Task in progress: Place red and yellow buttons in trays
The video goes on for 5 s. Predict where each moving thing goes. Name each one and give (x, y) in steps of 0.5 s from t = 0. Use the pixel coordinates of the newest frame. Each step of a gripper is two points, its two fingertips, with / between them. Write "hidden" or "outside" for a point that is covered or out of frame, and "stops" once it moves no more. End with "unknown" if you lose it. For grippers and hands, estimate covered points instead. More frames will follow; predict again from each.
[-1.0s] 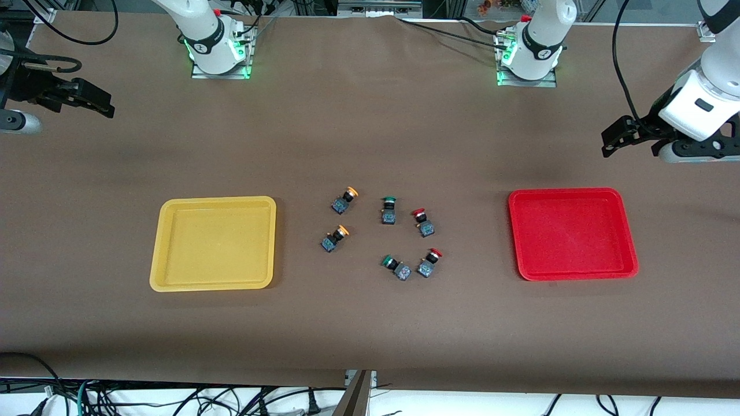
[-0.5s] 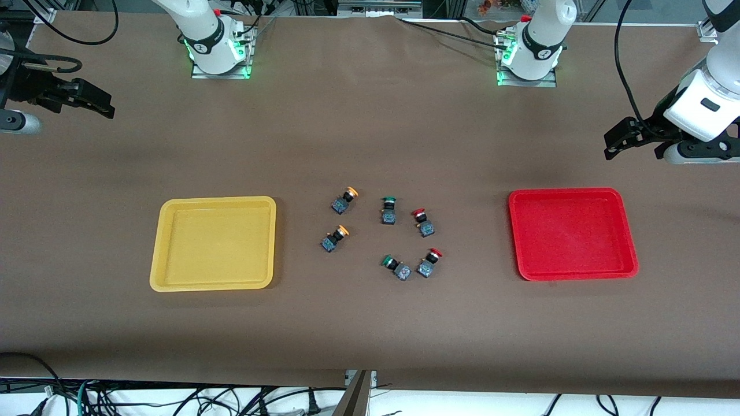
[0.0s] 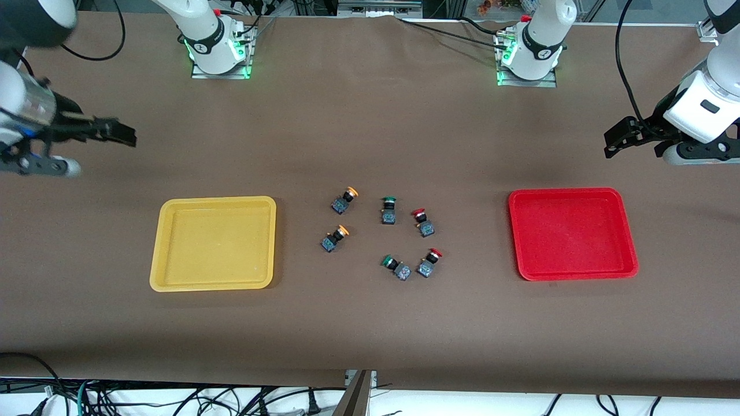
yellow push button: (345, 200) (345, 200) (345, 200) (345, 200) (335, 201) (263, 208) (194, 222) stops
robot's left gripper: (607, 154)/(653, 152) (607, 153)/(653, 151) (554, 172)/(595, 174) (450, 241)/(485, 247) (429, 265)/(460, 274) (411, 258)/(439, 269) (421, 263)/(434, 269) (490, 231)/(502, 240) (536, 211)/(544, 222) (528, 205)/(540, 221) (500, 197)/(526, 218)
robot's right gripper: (89, 140)/(134, 144) (207, 193)/(242, 202) (301, 201)/(328, 218) (323, 202)/(348, 217) (333, 204)/(345, 211) (243, 218)/(256, 222) (180, 230)/(192, 233) (199, 236)/(226, 242) (290, 229)/(315, 246) (314, 234)/(336, 252) (322, 239)/(335, 249)

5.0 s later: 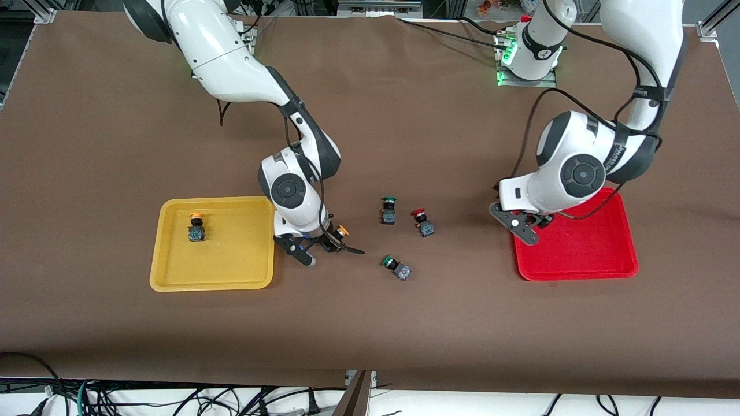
yellow push button: (334, 238) (259, 236) (231, 232) stops
red push button: (423, 223) hidden (423, 223) hidden hidden hidden hidden hidden (567, 226) stops
robot's left gripper: (500, 197)/(526, 218) (421, 225)/(453, 233) (415, 231)/(444, 236) (409, 227)/(433, 229) (448, 215)/(462, 219) (558, 215)/(567, 227) (561, 221)/(567, 234) (573, 192)/(596, 220) (620, 165)/(664, 173) (629, 180)/(676, 181) (623, 166)/(669, 166)
robot's right gripper: (322, 239)/(335, 249) (246, 240)/(260, 244) (223, 237)/(237, 240) (187, 231)/(221, 234) (131, 197)/(172, 197) (89, 144)/(135, 145) (57, 104)/(105, 106) (63, 108)/(111, 110) stops

